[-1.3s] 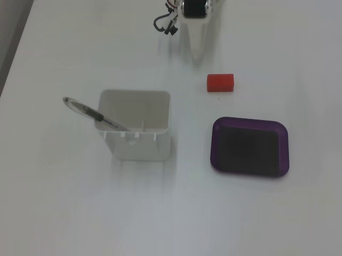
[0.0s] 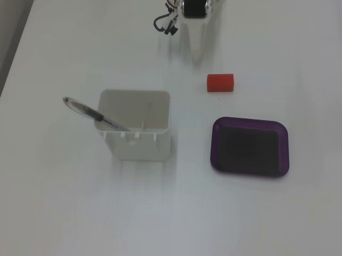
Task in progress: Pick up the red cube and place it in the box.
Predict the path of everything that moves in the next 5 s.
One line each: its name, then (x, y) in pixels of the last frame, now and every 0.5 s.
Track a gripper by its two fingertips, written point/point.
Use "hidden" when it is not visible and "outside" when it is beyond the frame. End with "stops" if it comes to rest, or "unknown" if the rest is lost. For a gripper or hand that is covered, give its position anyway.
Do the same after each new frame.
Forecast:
red cube: (220, 83) (220, 83) (220, 83) (220, 83) (220, 83) (220, 83) (220, 83) (239, 72) (261, 64) (289, 69) (294, 109)
gripper: (197, 52)/(197, 53) (197, 53)/(197, 53) (197, 52)/(197, 52) (216, 51)/(216, 54) (233, 58)/(233, 74) (231, 67)/(230, 83) (222, 71)/(220, 87) (224, 74)/(223, 78) (267, 55)/(268, 58) (296, 64)/(297, 66) (298, 101)/(299, 105)

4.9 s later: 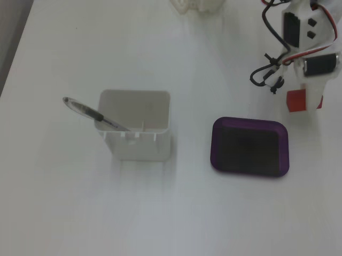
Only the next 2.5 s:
red cube: (305, 100) (276, 121) (269, 125) (268, 128) (267, 134) (267, 134)
gripper: (306, 93)/(308, 96) (277, 115)/(277, 119) (272, 117)/(272, 121) (272, 117)/(272, 122) (271, 116)/(272, 129) (279, 78)/(281, 92)

